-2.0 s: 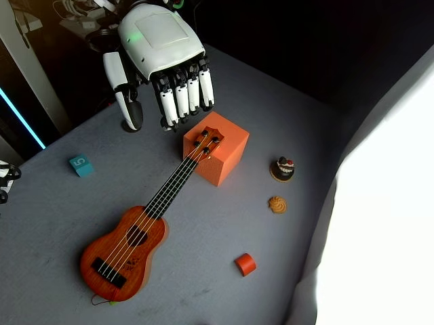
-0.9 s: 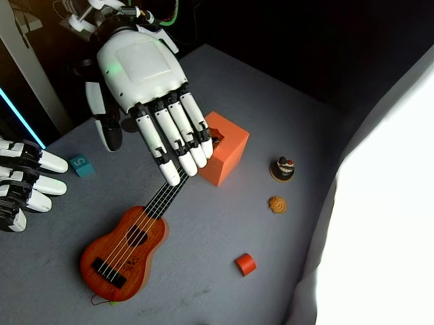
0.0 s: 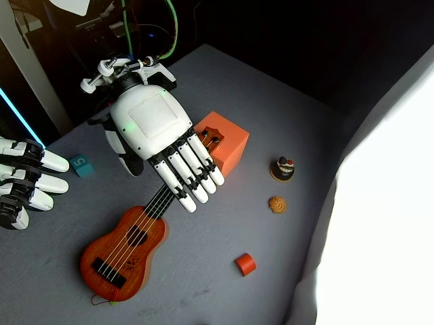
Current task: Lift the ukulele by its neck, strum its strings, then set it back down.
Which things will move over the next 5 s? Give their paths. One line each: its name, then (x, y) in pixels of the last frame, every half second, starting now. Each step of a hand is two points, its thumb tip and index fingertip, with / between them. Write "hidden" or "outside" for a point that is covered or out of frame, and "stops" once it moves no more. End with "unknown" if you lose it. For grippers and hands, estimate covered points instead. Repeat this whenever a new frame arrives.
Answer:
wooden ukulele: (142, 226) (142, 226) (142, 226) (142, 226) (142, 226) (139, 223) (133, 219) (133, 213) (130, 201) (126, 190) (119, 183)
left robot hand: (17, 150)/(67, 166) (19, 148)/(68, 164) (20, 147)/(69, 163) (20, 146)/(69, 162) (22, 145)/(70, 160) (22, 145)/(70, 160) (22, 145)/(70, 160) (22, 145)/(70, 160) (24, 158)/(78, 179) (27, 170)/(86, 199) (36, 168)/(99, 197)
right robot hand: (136, 174)/(193, 210) (141, 183)/(194, 219) (147, 190)/(199, 224) (154, 196)/(205, 229) (157, 197)/(205, 231) (158, 194)/(190, 214) (157, 186)/(171, 200) (157, 177)/(170, 195) (154, 160)/(168, 183) (150, 144)/(167, 171) (145, 134)/(164, 164)

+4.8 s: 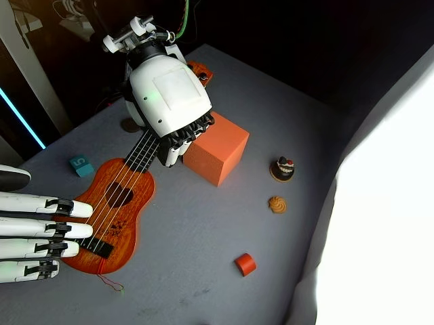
wooden ukulele: (124, 183) (112, 182) (102, 180) (96, 178) (90, 176) (88, 176) (91, 178) (98, 182) (103, 193) (100, 206) (104, 217)
left robot hand: (28, 178)/(91, 211) (47, 153)/(112, 178) (54, 150)/(120, 174) (49, 140)/(115, 165) (30, 126)/(98, 156) (11, 114)/(83, 150) (2, 119)/(60, 156) (0, 133)/(41, 172) (0, 134)/(43, 172) (0, 132)/(44, 169) (0, 130)/(46, 167)
right robot hand: (148, 134)/(167, 163) (142, 133)/(159, 164) (135, 131)/(152, 163) (133, 130)/(149, 161) (131, 131)/(147, 162) (131, 131)/(147, 162) (133, 130)/(150, 162) (133, 134)/(150, 165) (128, 145)/(145, 174) (122, 159)/(138, 186) (121, 170)/(138, 197)

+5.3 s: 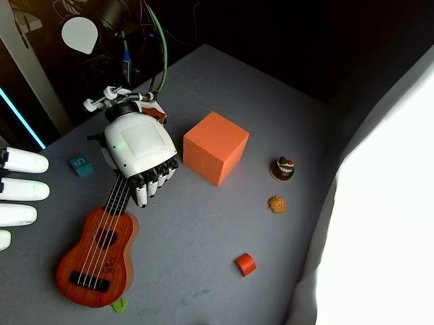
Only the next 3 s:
wooden ukulele: (110, 226) (116, 229) (122, 232) stops
right robot hand: (121, 177)/(142, 204) (117, 193)/(151, 202) (112, 204)/(163, 214) (94, 206)/(166, 234) (87, 197)/(151, 226) (61, 163)/(115, 183) (35, 142)/(91, 172)

